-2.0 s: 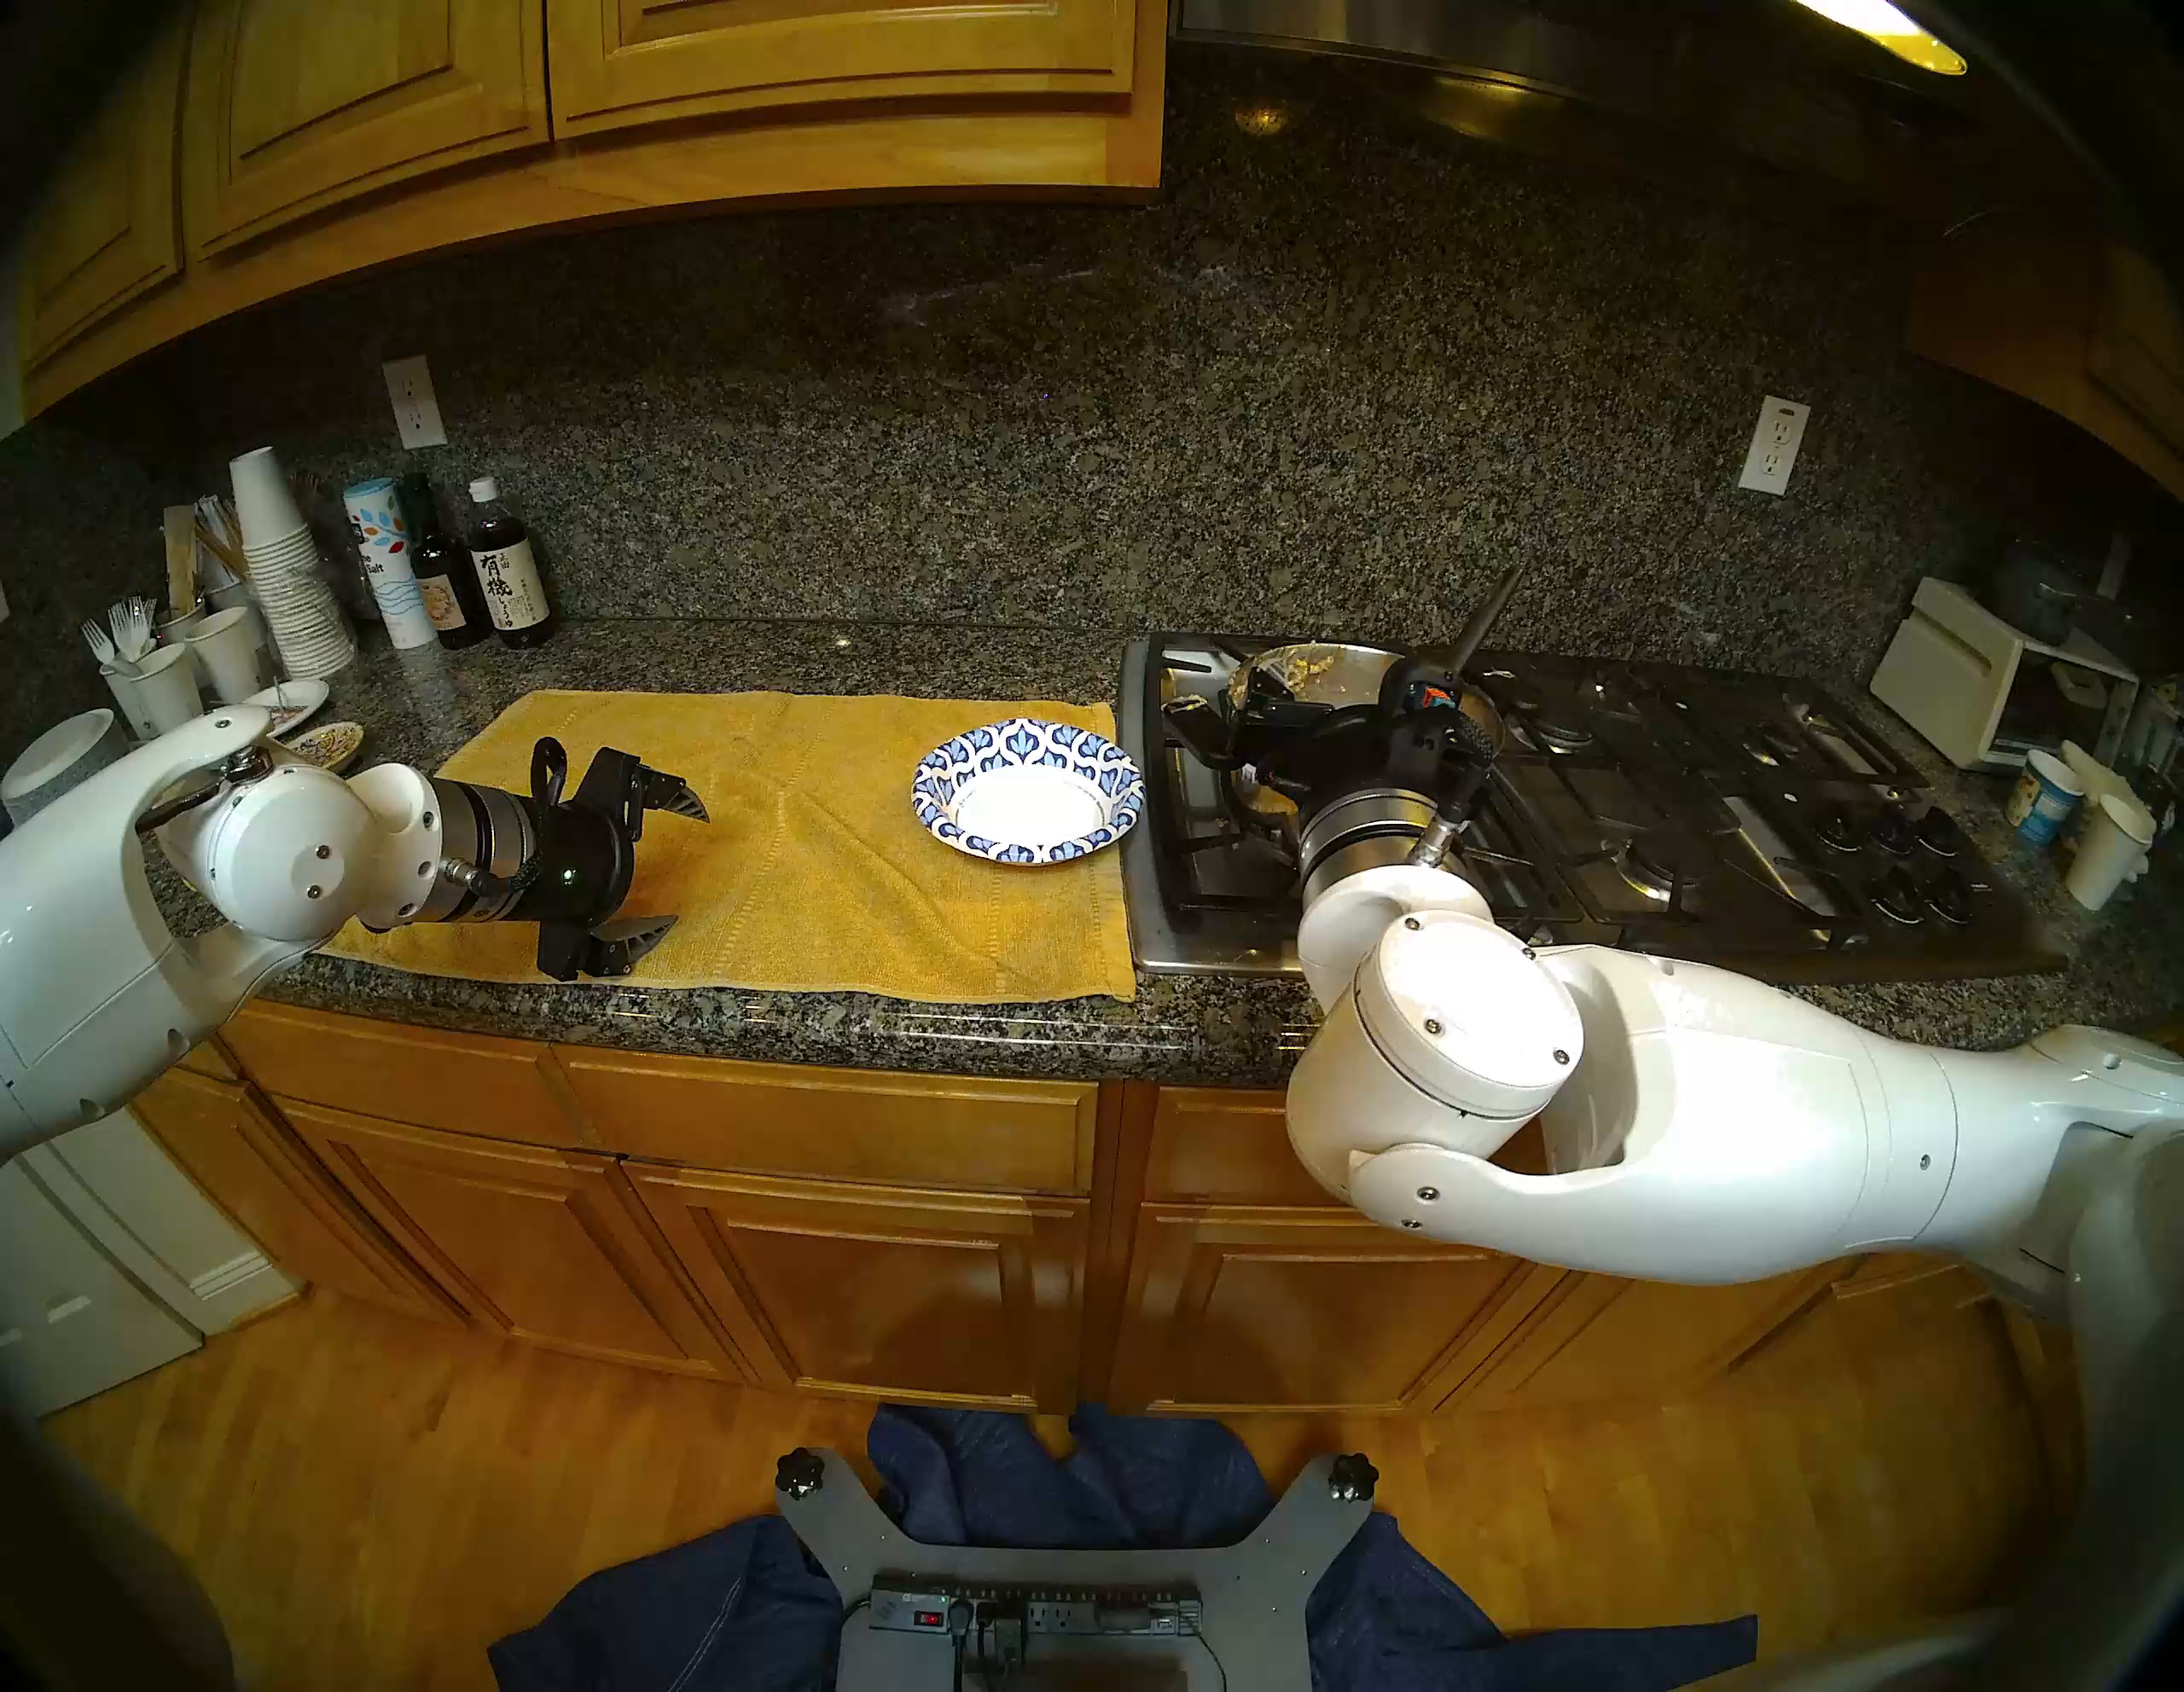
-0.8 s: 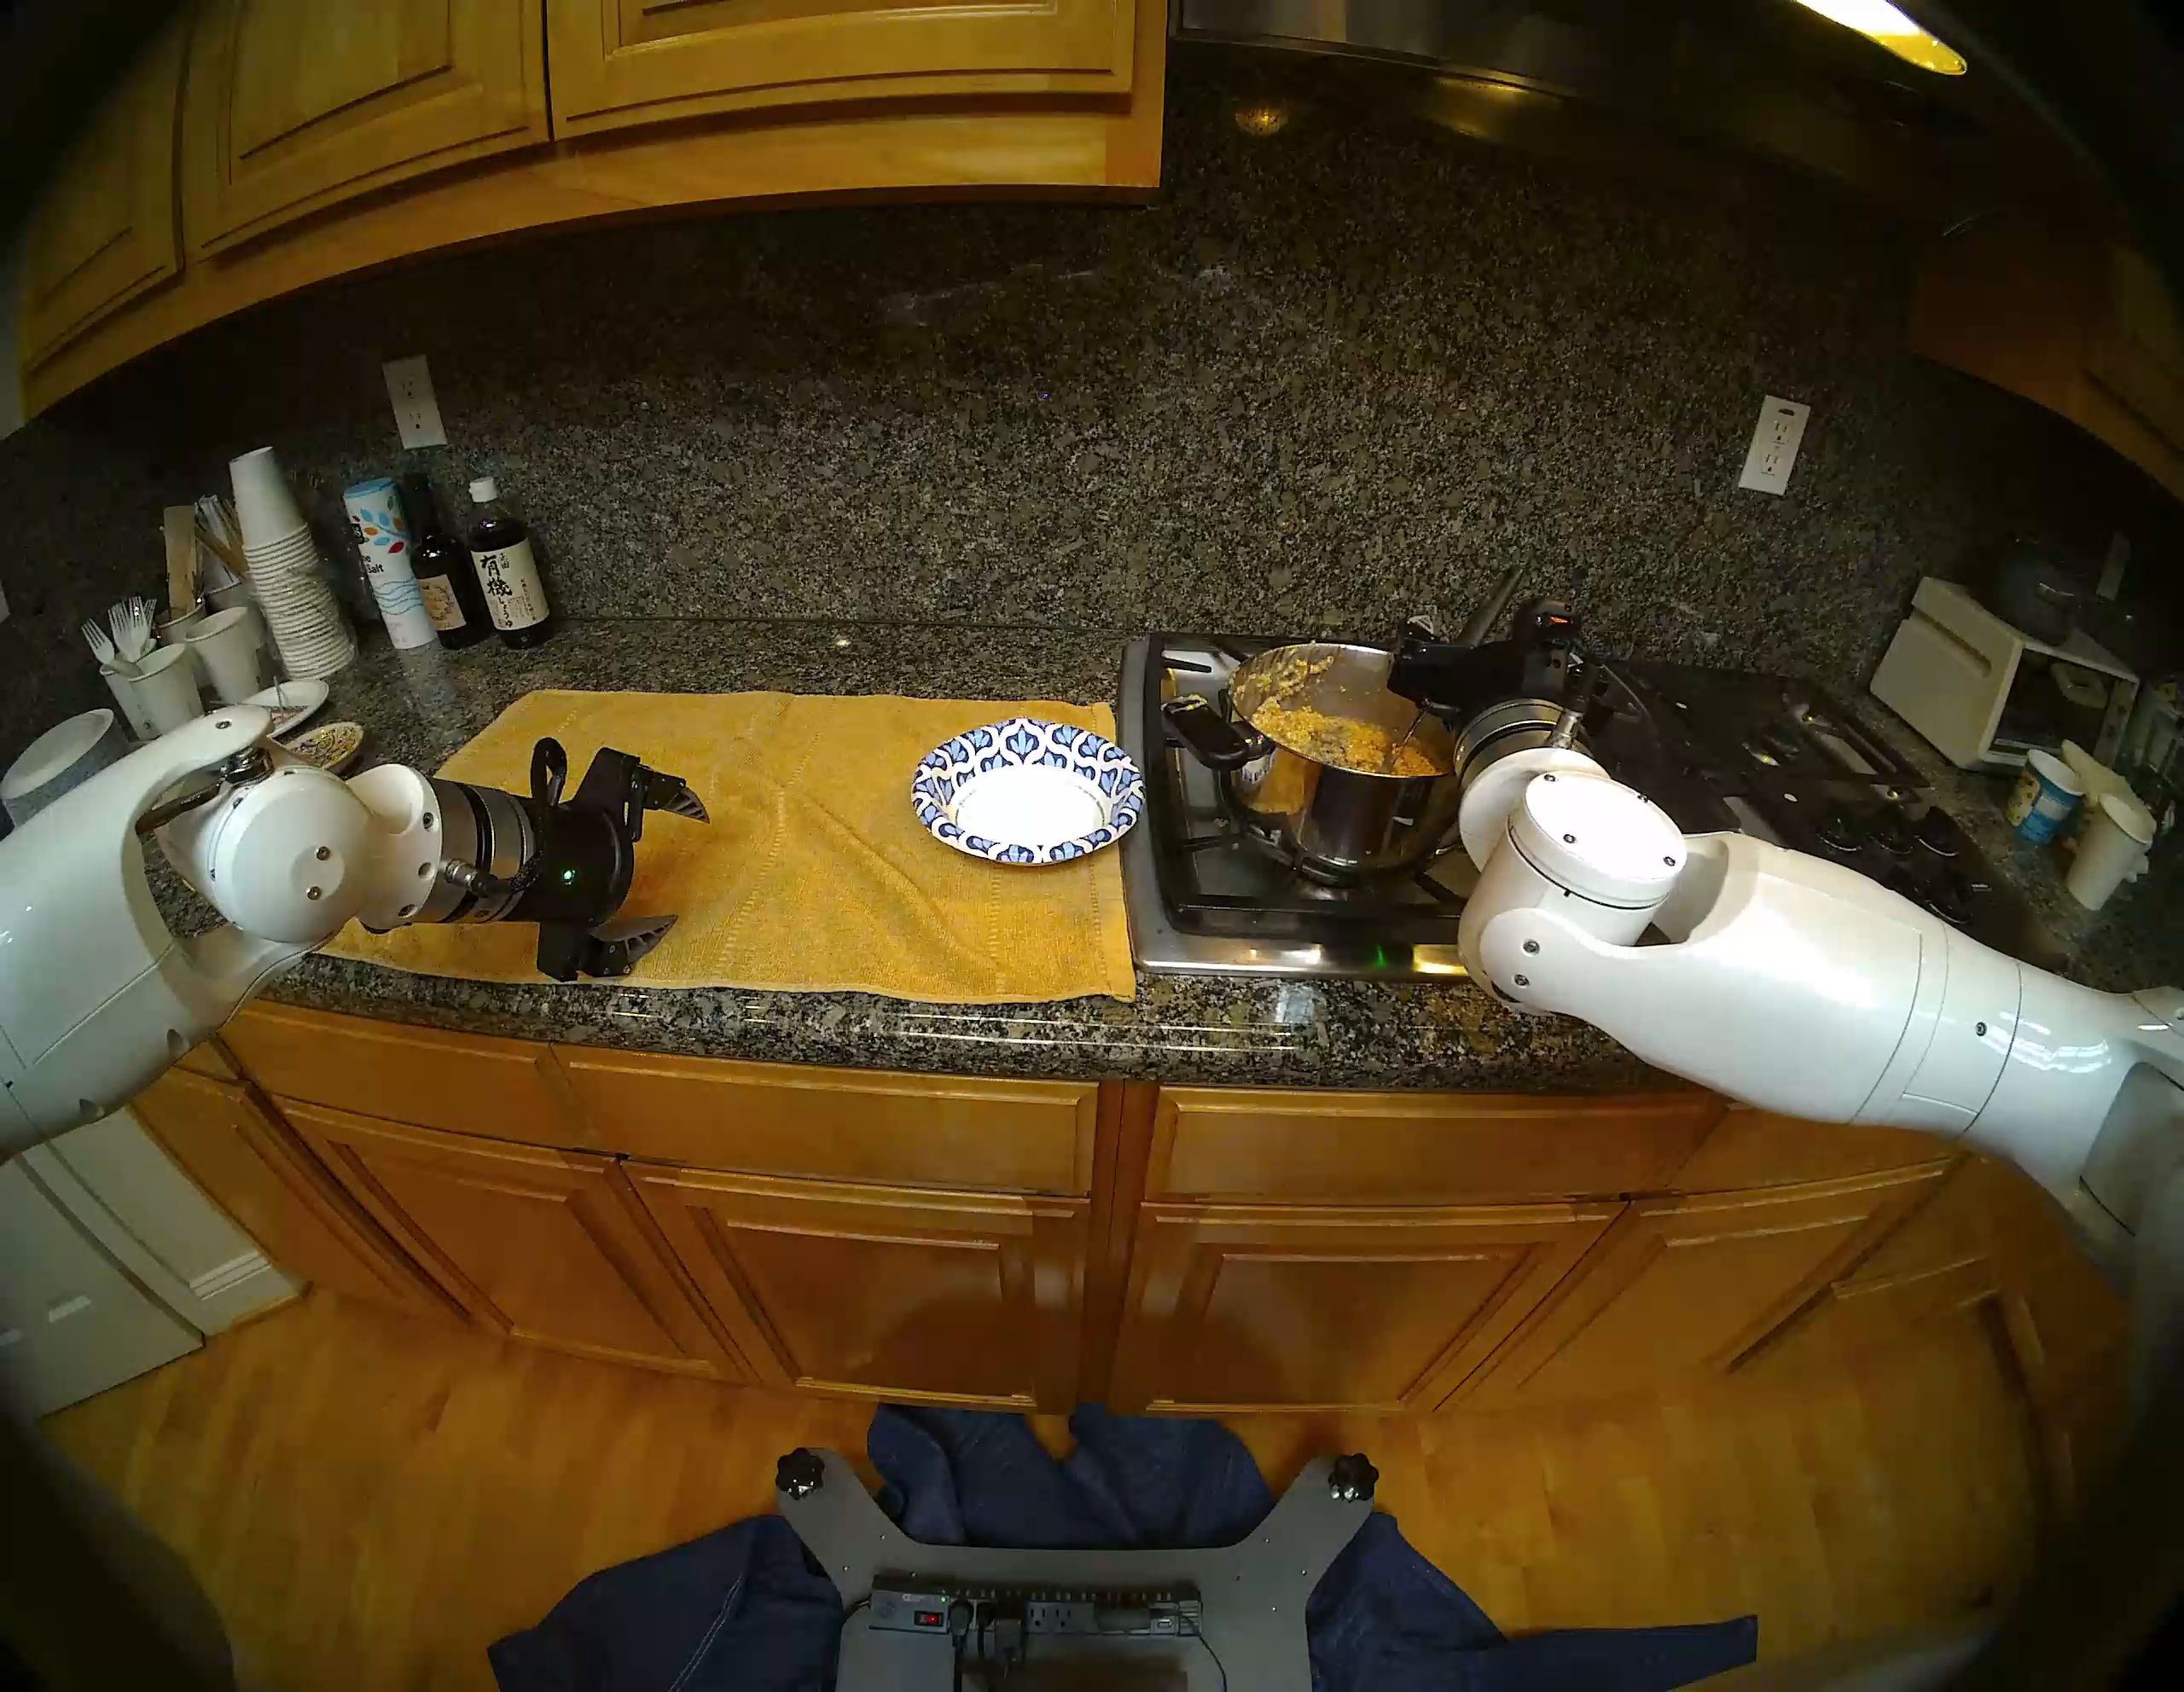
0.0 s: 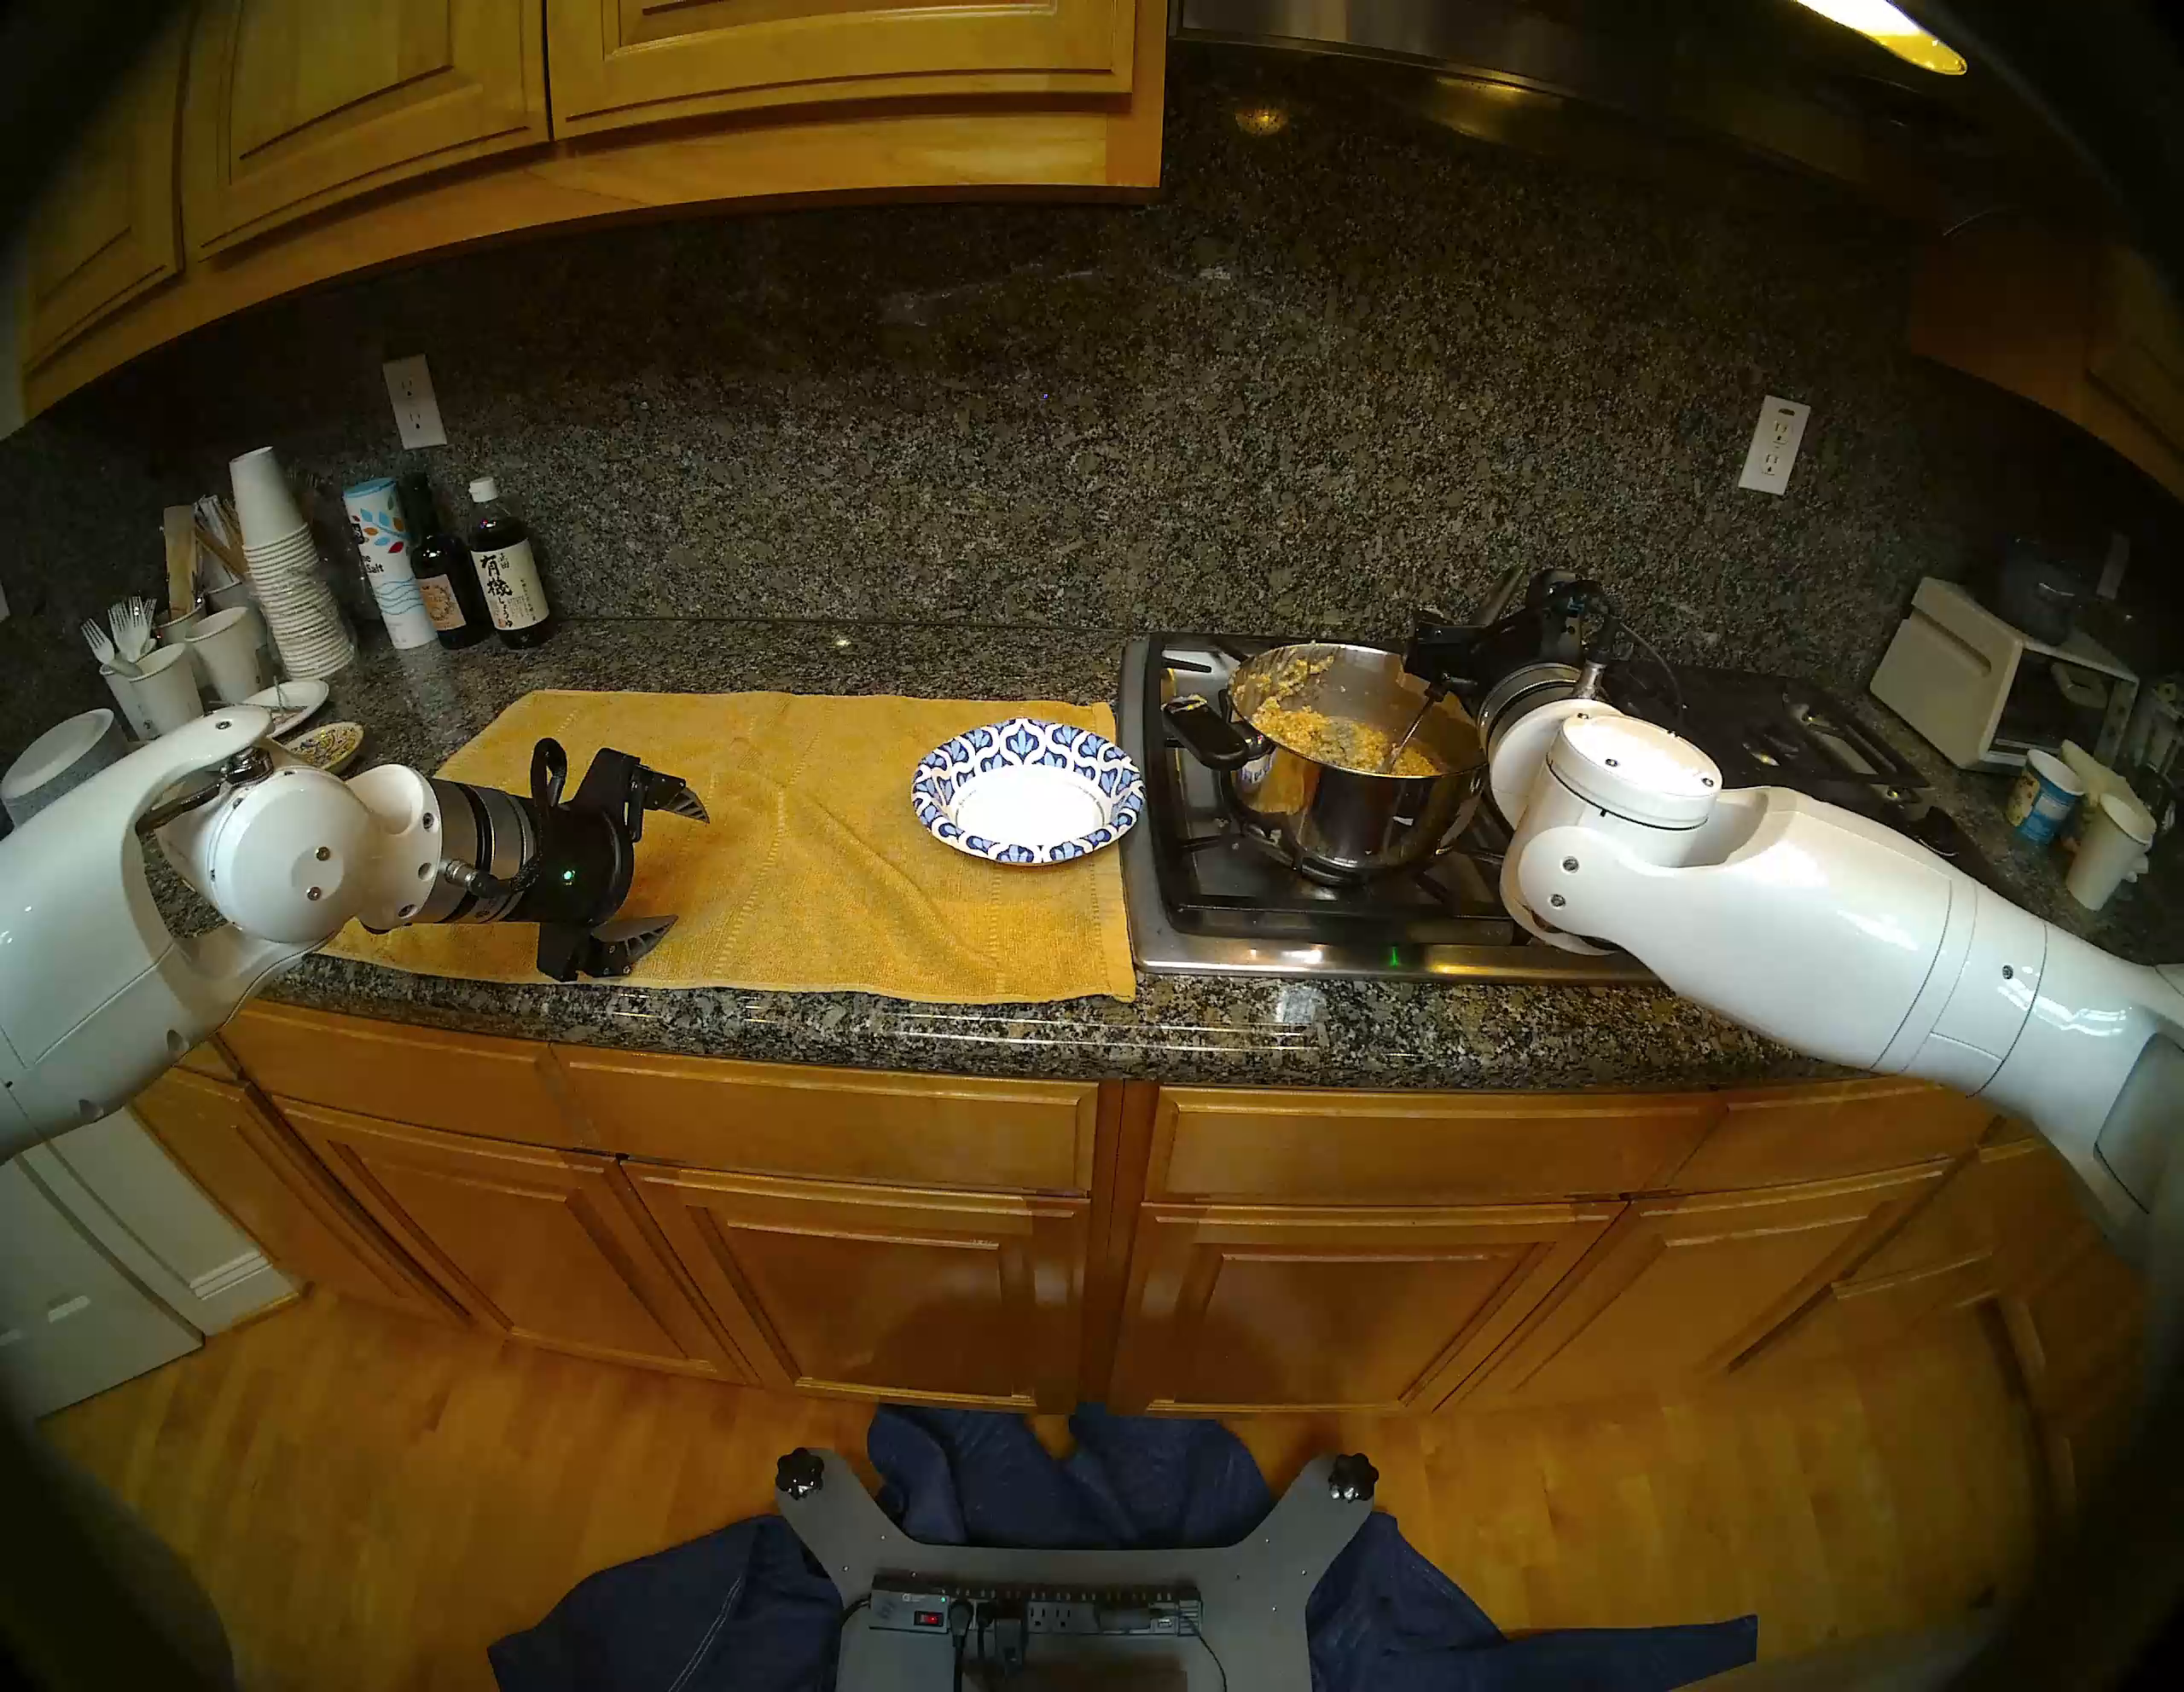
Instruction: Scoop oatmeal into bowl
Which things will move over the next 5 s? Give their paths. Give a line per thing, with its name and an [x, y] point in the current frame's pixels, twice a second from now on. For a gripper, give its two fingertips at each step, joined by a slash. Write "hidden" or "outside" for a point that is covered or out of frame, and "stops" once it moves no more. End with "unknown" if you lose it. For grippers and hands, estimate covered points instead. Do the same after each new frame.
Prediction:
robot's right gripper: [1551, 649]/[1447, 628] [1550, 650]/[1448, 633] [1538, 640]/[1439, 624] [1518, 629]/[1420, 615] [1532, 627]/[1433, 613] [1512, 621]/[1476, 616] [1486, 606]/[1474, 604] [1479, 599]/[1468, 598] [1490, 584]/[1482, 583] [1520, 554]/[1511, 553] [1513, 565]/[1504, 564]

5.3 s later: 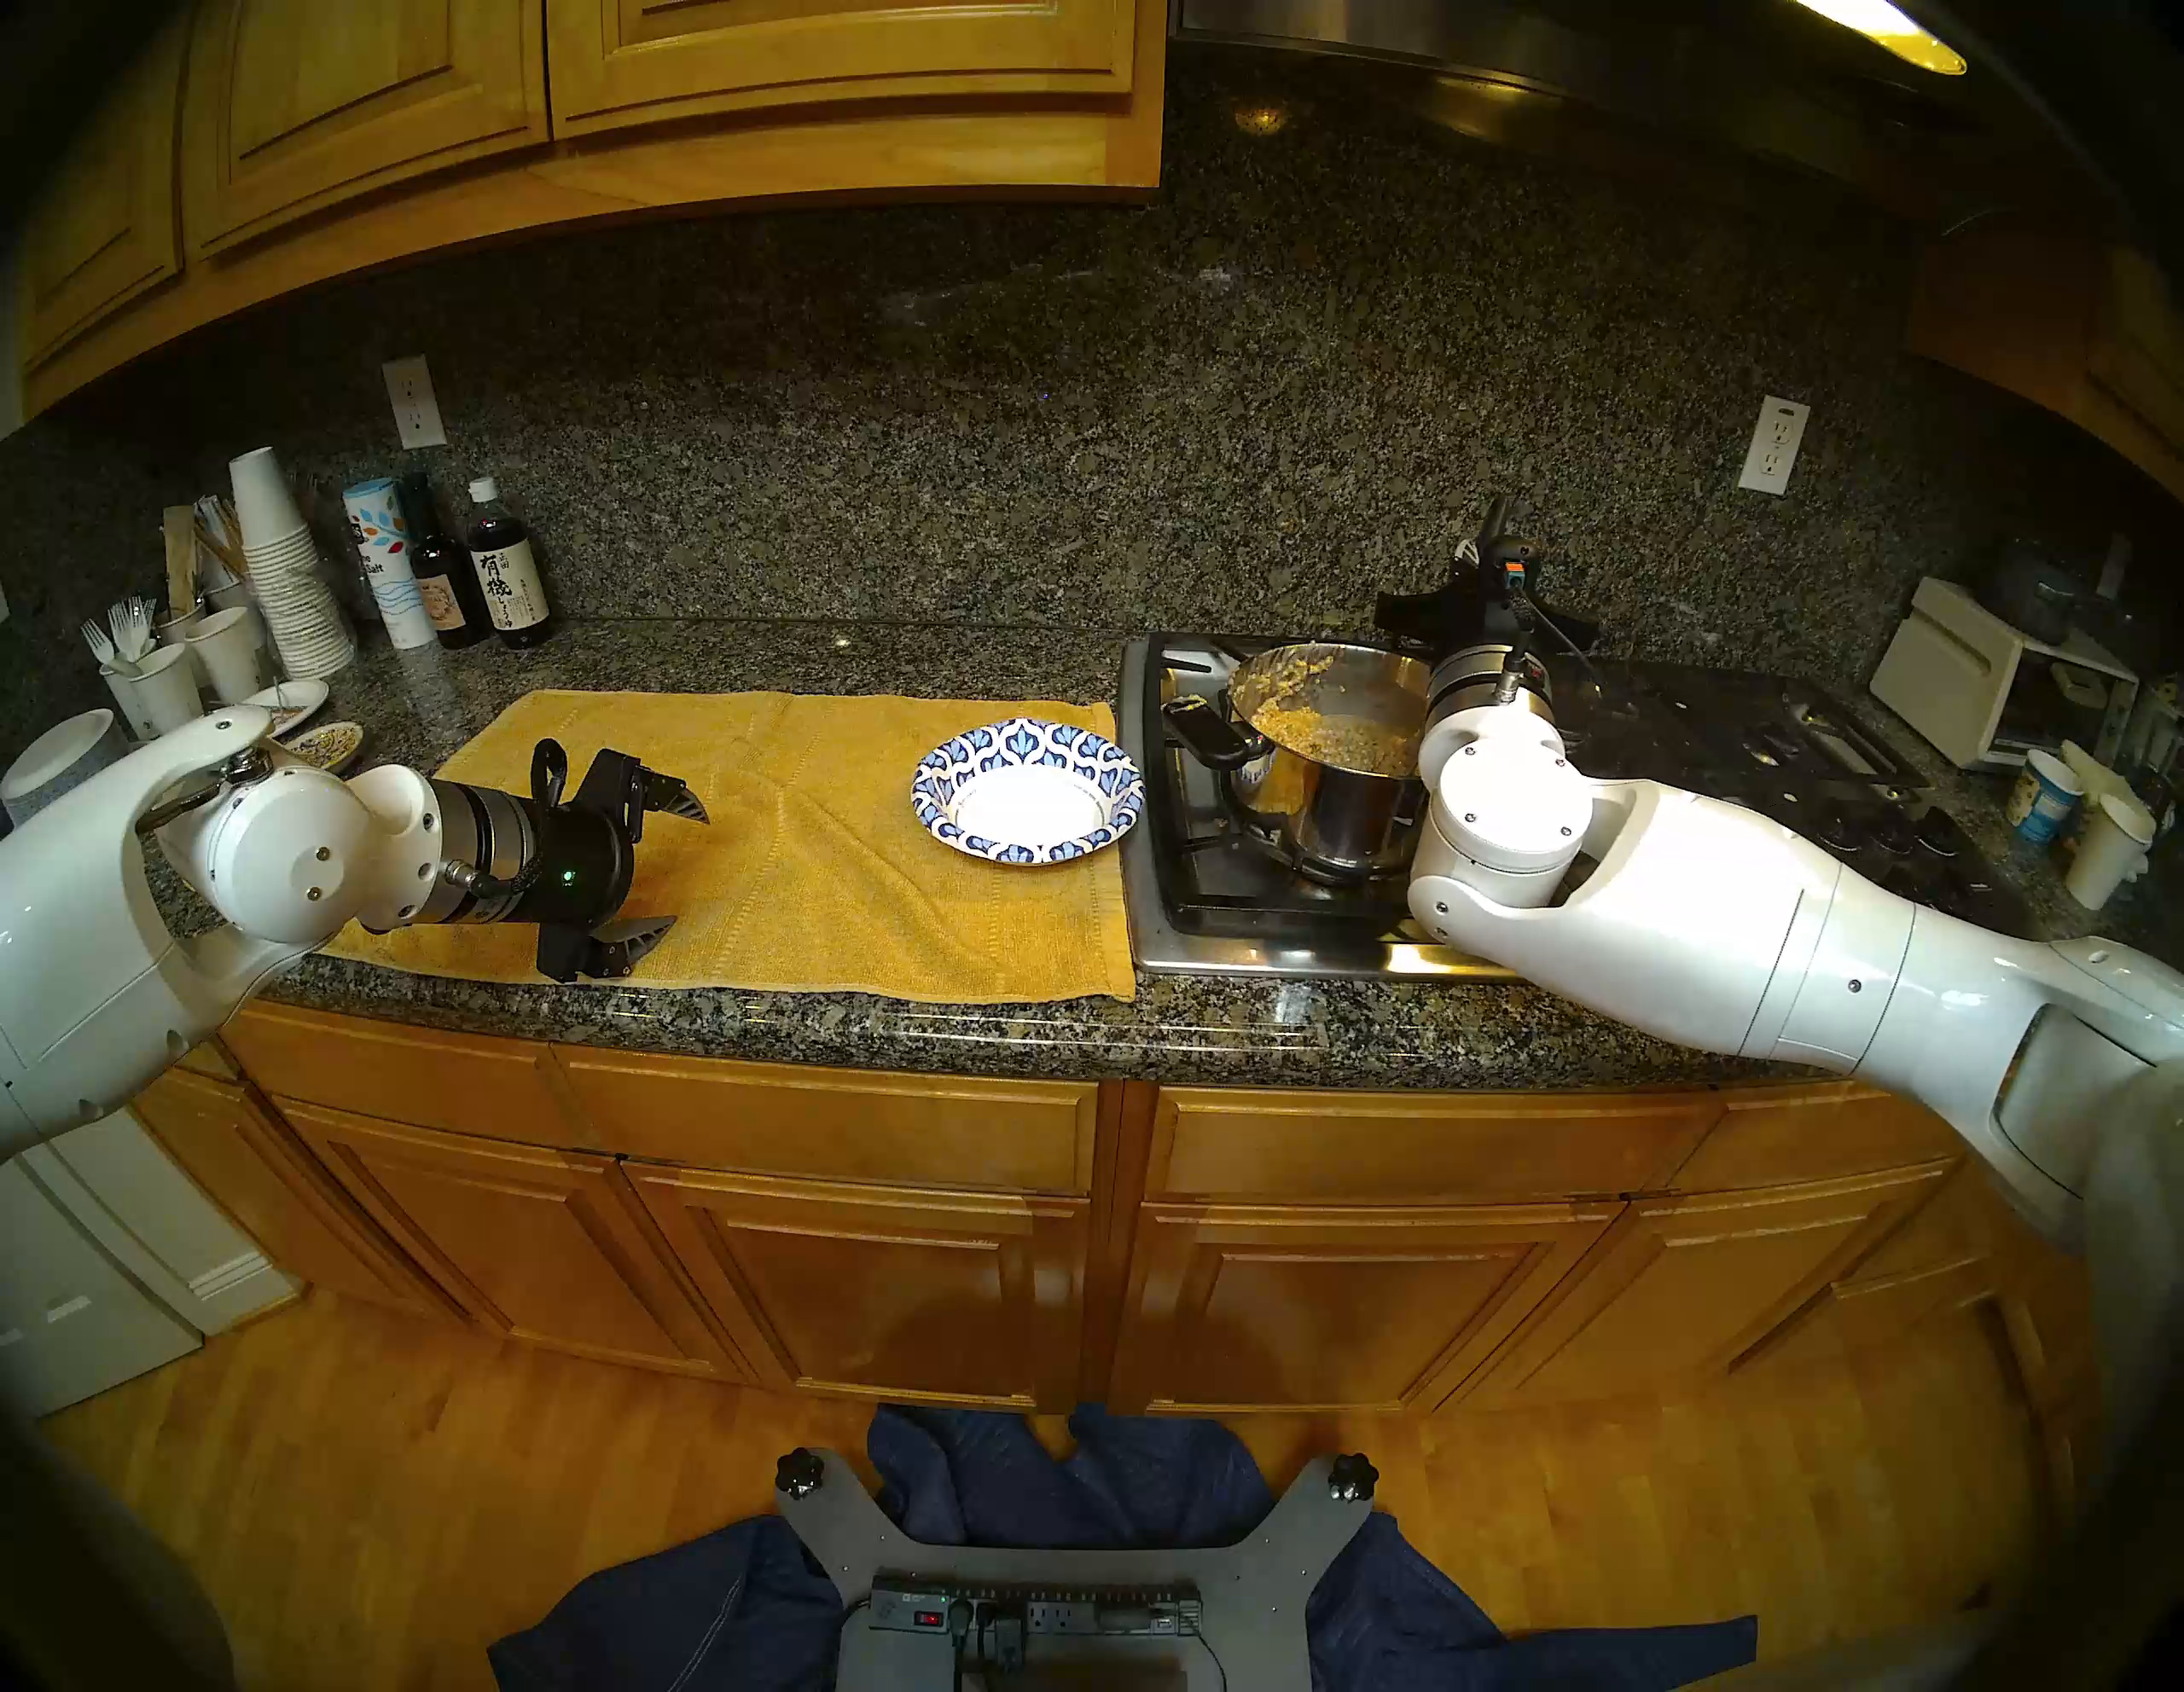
metal serving spoon with black handle: [1440, 662] [1390, 660] [1355, 664] [1346, 672] [1372, 675] [1411, 675] [1424, 675] [1429, 675] [1433, 672] [1433, 658] [1439, 641]
robot's right gripper: [1486, 569]/[1478, 567] [1427, 572]/[1419, 571] [1390, 582]/[1383, 580] [1378, 596]/[1371, 594] [1410, 600]/[1405, 598] [1458, 597]/[1454, 594] [1519, 615]/[1516, 612] [1503, 629]/[1501, 626] [1488, 615]/[1486, 612] [1490, 595]/[1489, 592] [1513, 566]/[1511, 562]

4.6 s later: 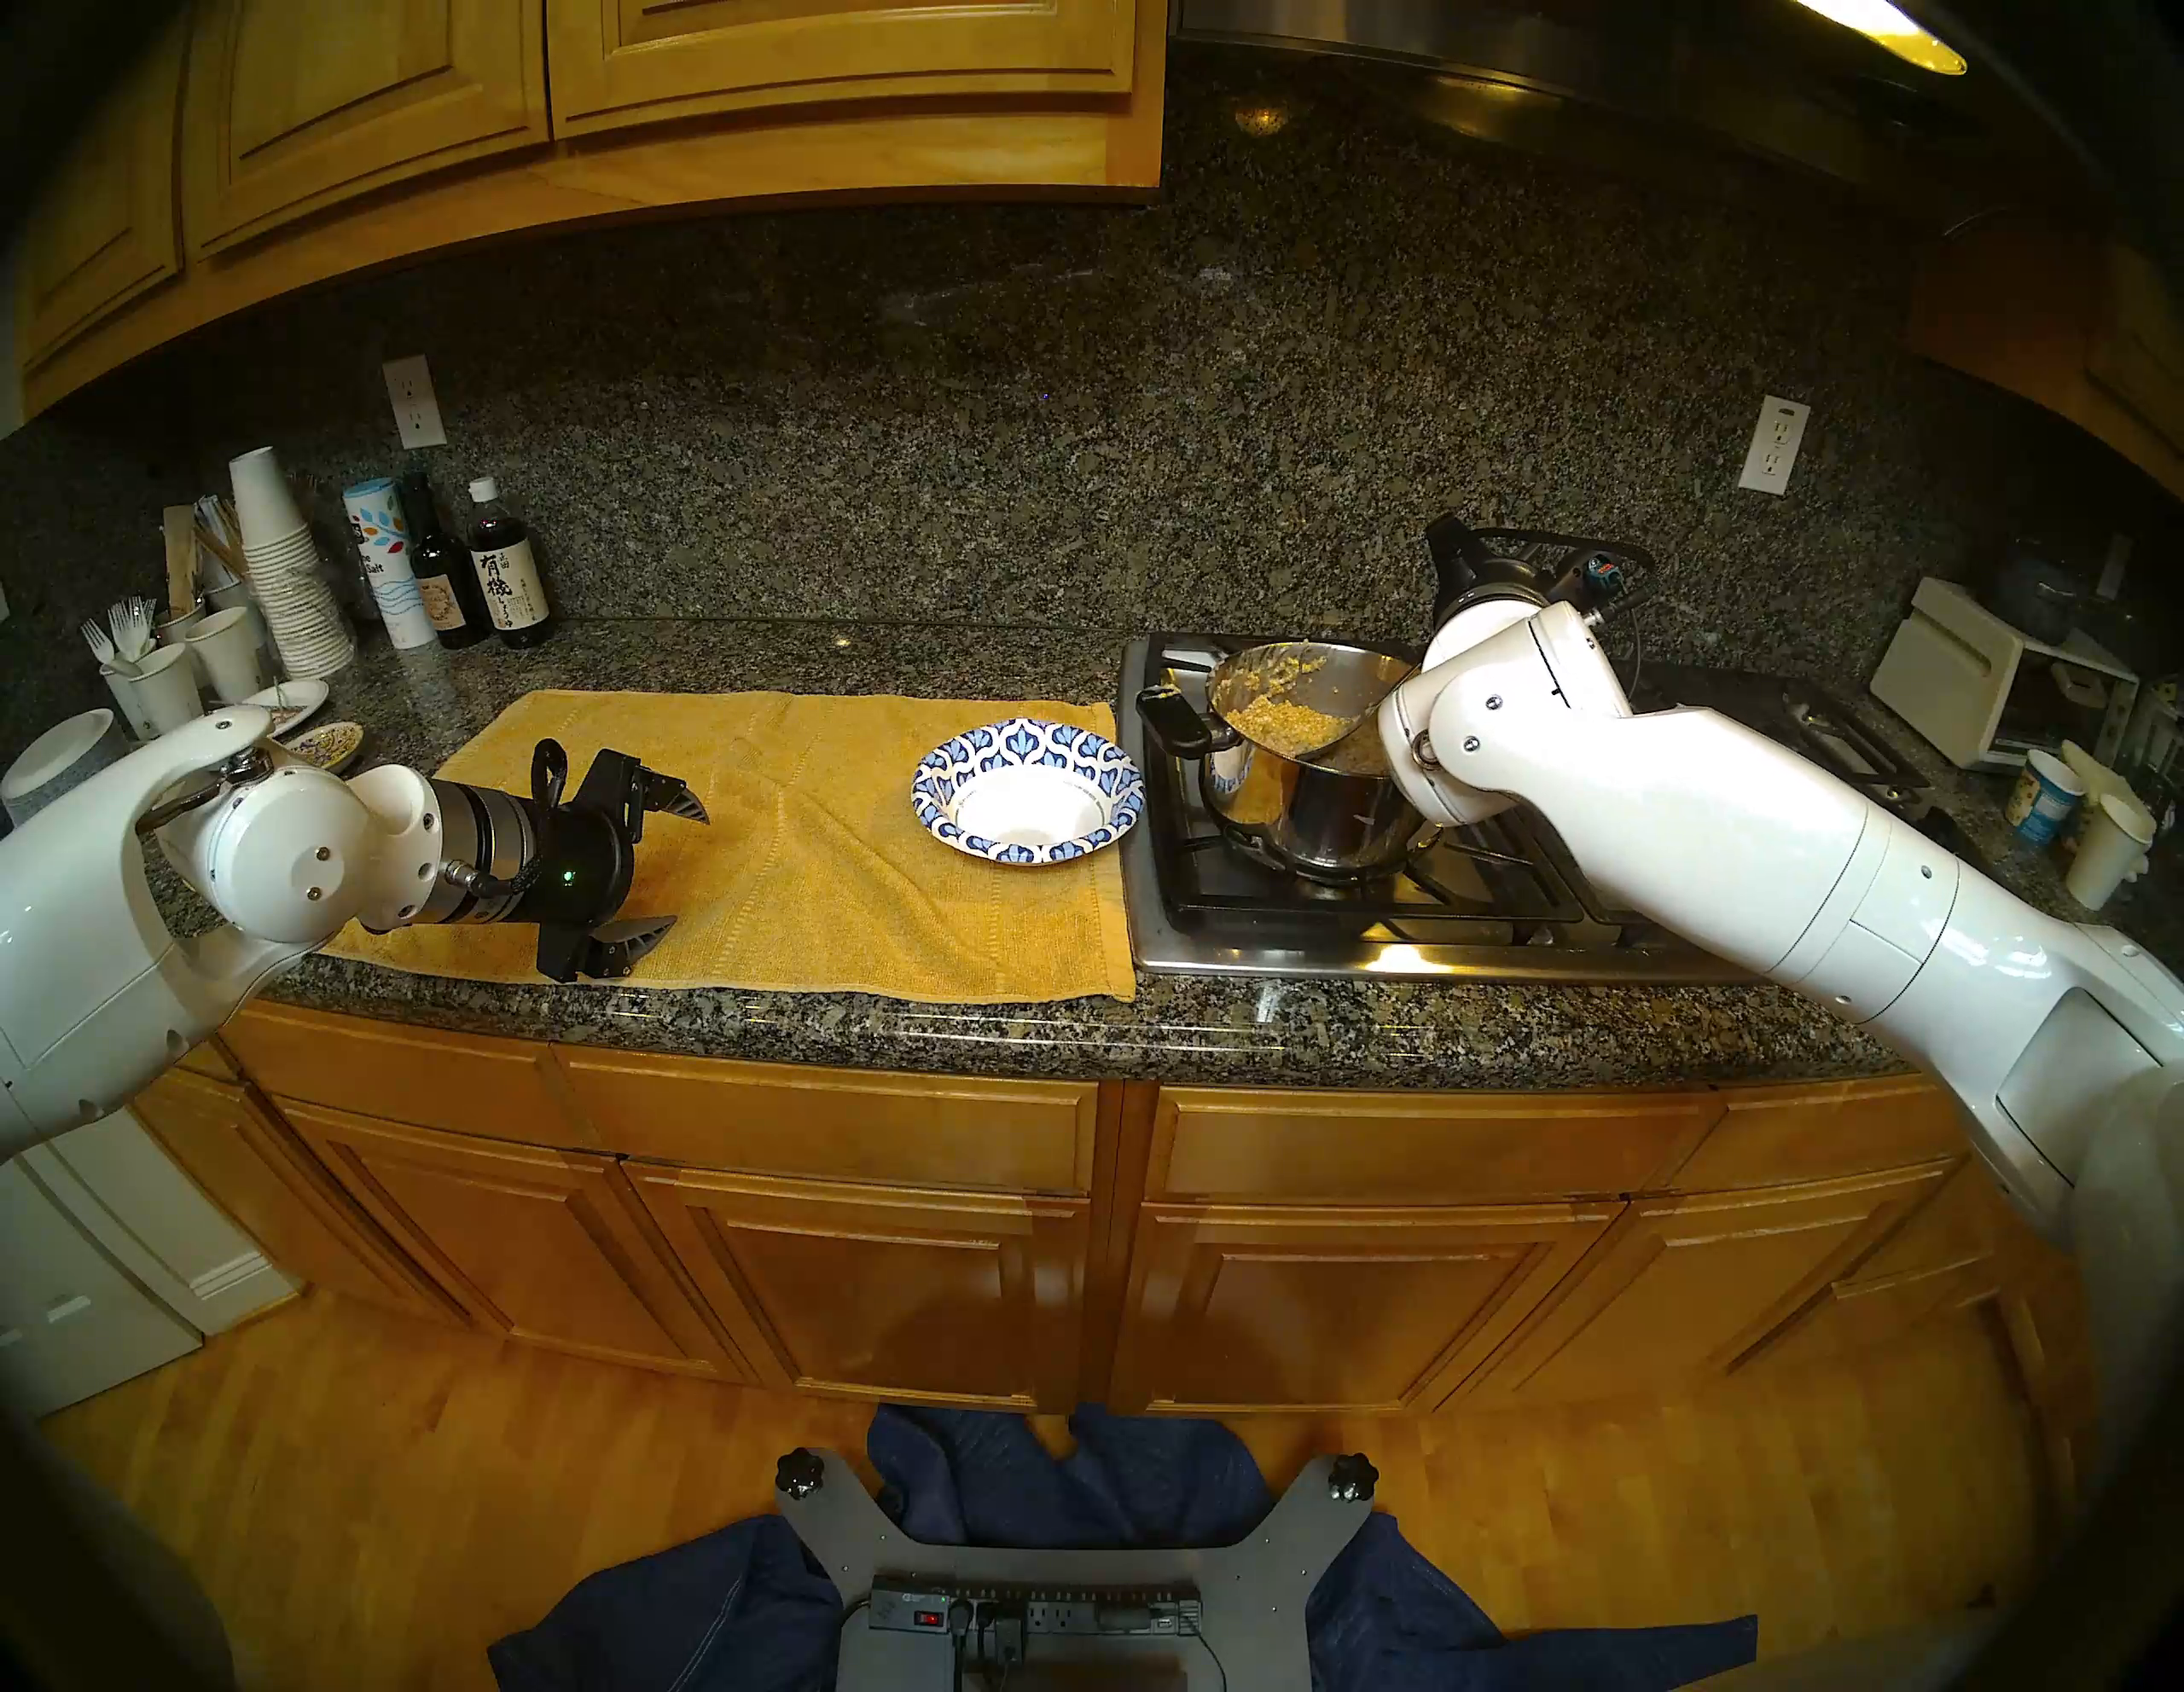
metal serving spoon with black handle: [1433, 655] [1440, 638] [1457, 640] [1467, 637] [1466, 626] [1464, 615] [1474, 623] [1478, 630] [1456, 609] [1360, 593] [1250, 612]
robot's right gripper: [1494, 592]/[1492, 588] [1519, 562]/[1517, 558] [1545, 573]/[1544, 569] [1569, 596]/[1568, 592] [1556, 603]/[1556, 599] [1553, 559]/[1552, 555] [1572, 578]/[1571, 573] [1576, 584]/[1575, 580] [1558, 562]/[1557, 558] [1463, 532]/[1463, 528] [1340, 556]/[1339, 552]

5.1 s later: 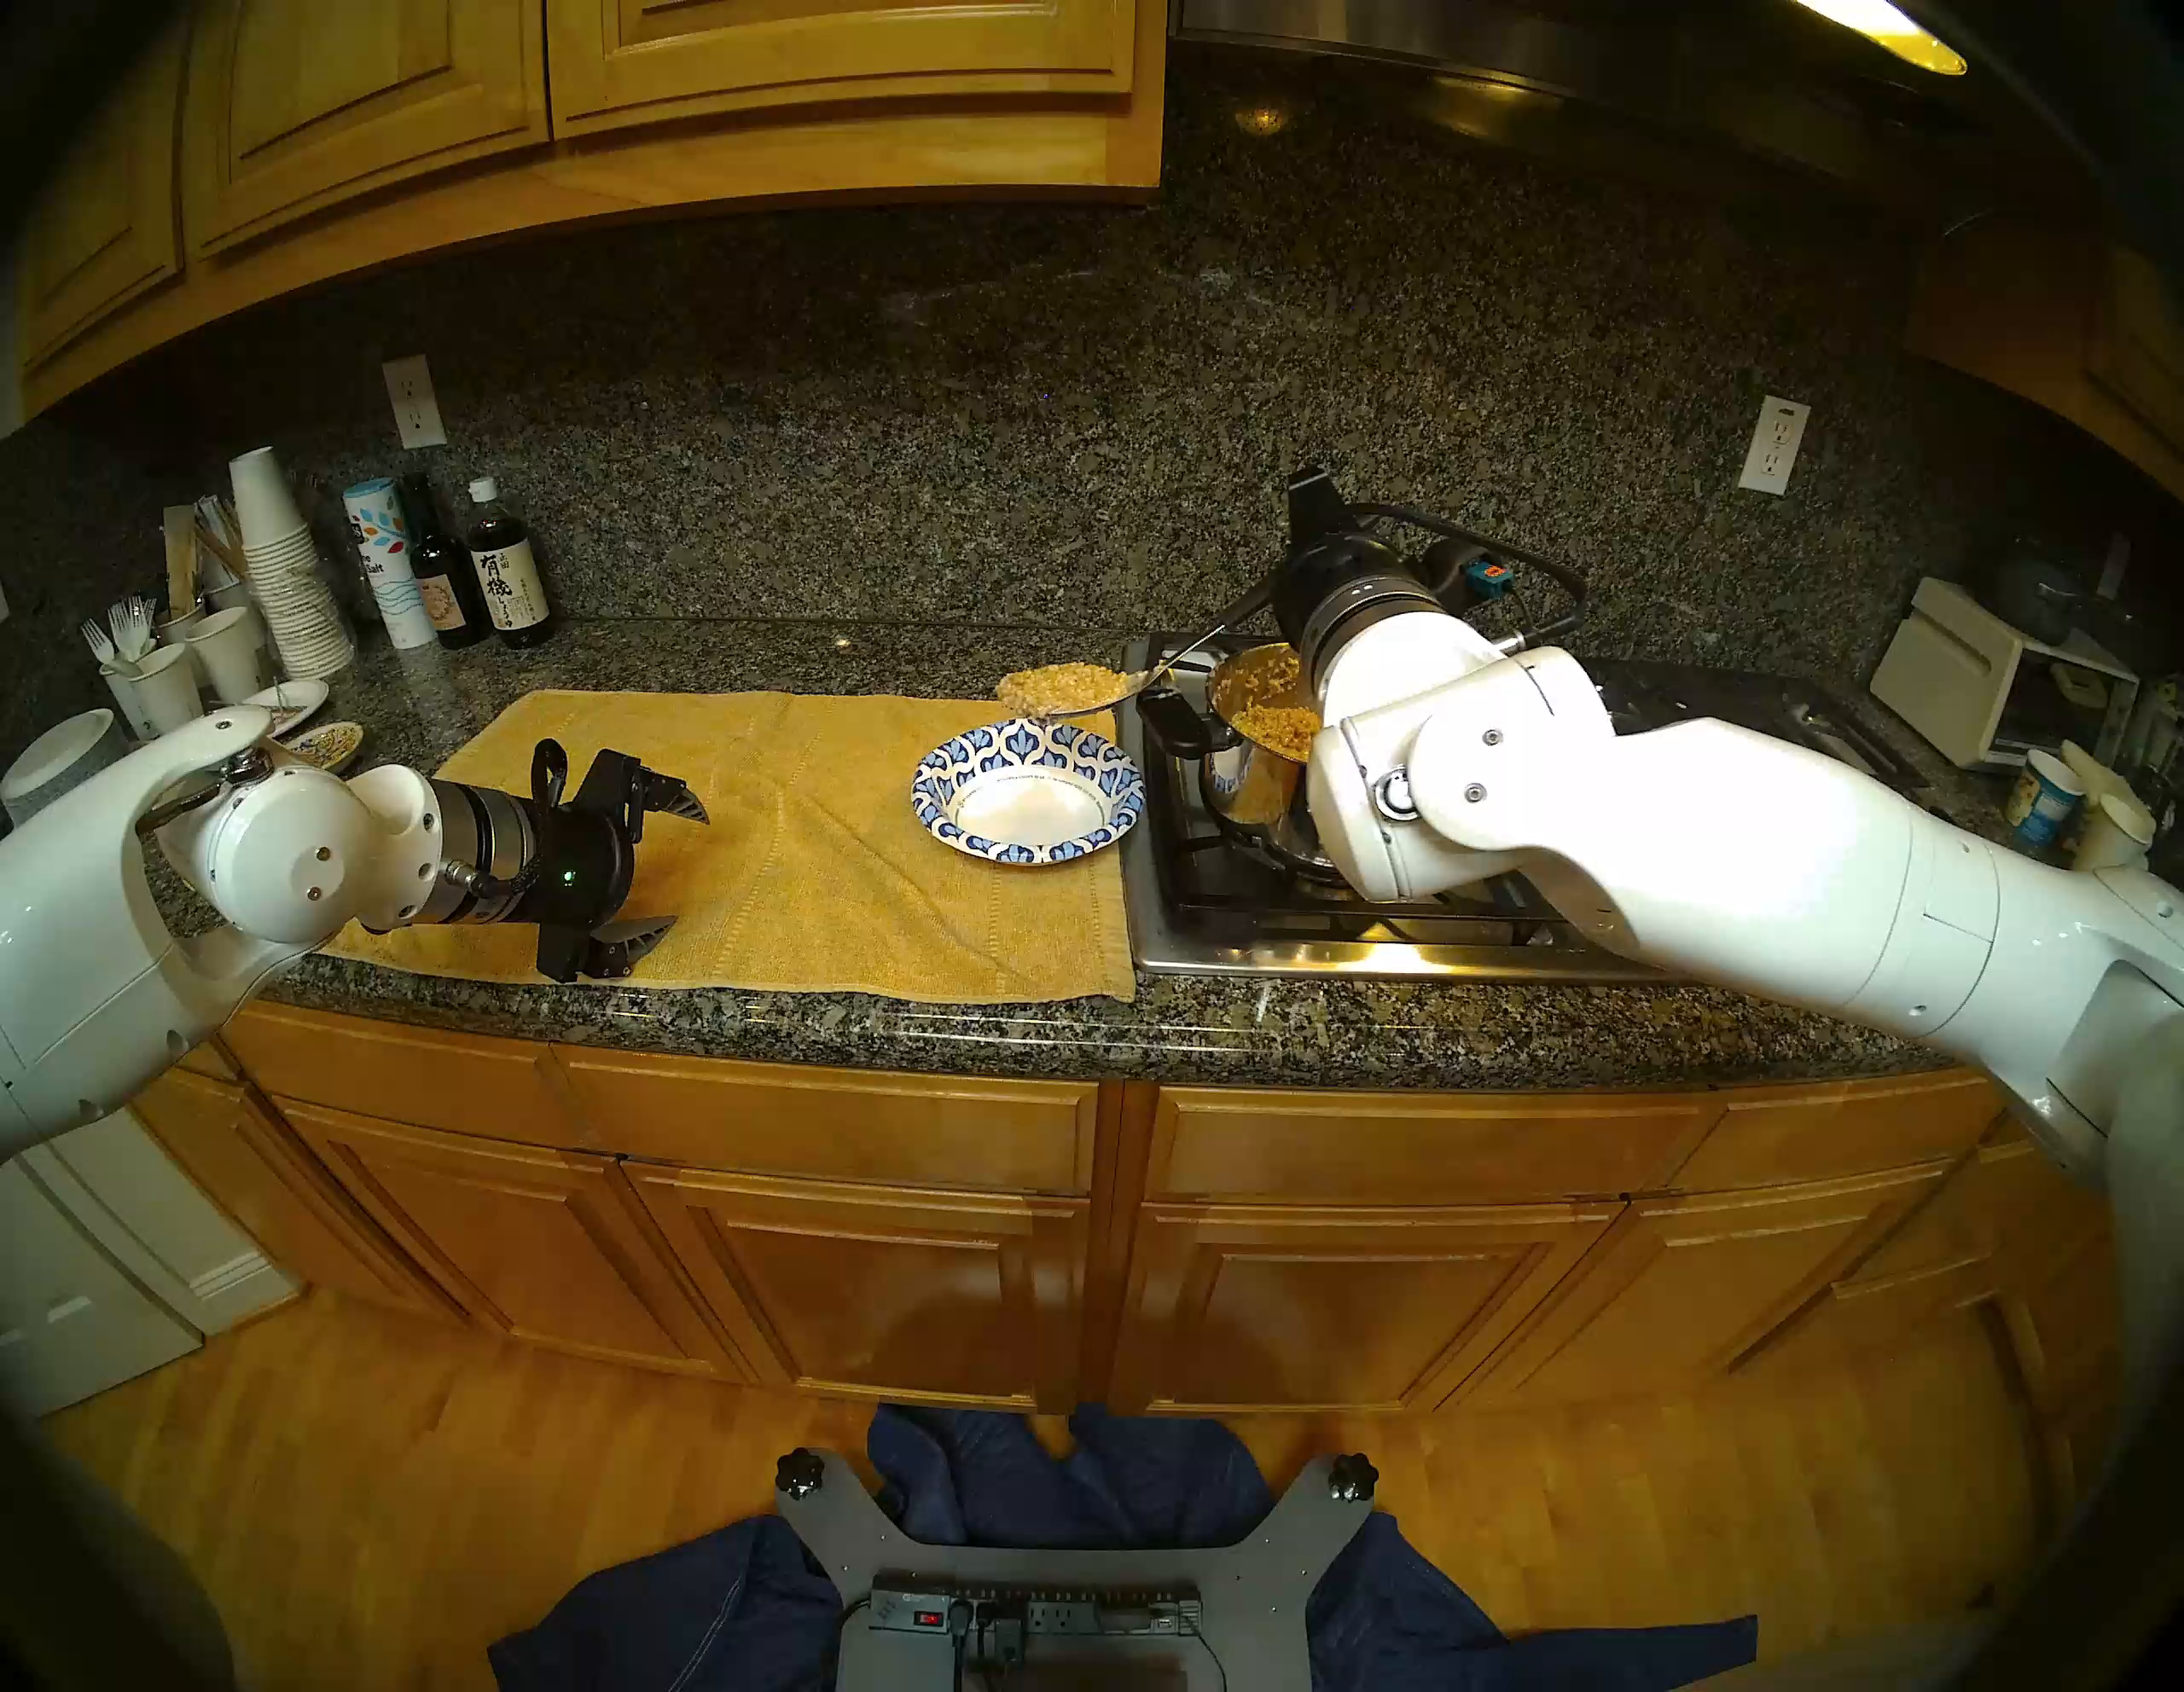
metal serving spoon with black handle: [1228, 617] [1123, 637] [1101, 643] [1103, 642] [1119, 629] [1113, 617] [1104, 597] [1113, 582] [1114, 578] [1107, 588] [1092, 590]
robot's right gripper: [1317, 559]/[1316, 555] [1207, 563]/[1205, 559] [1147, 555]/[1144, 552] [1175, 535]/[1172, 532] [1176, 529]/[1173, 527] [1156, 511]/[1152, 510] [1135, 490]/[1130, 490] [1135, 457]/[1131, 457] [1145, 459]/[1140, 459] [1129, 467]/[1124, 467] [1109, 470]/[1104, 470]

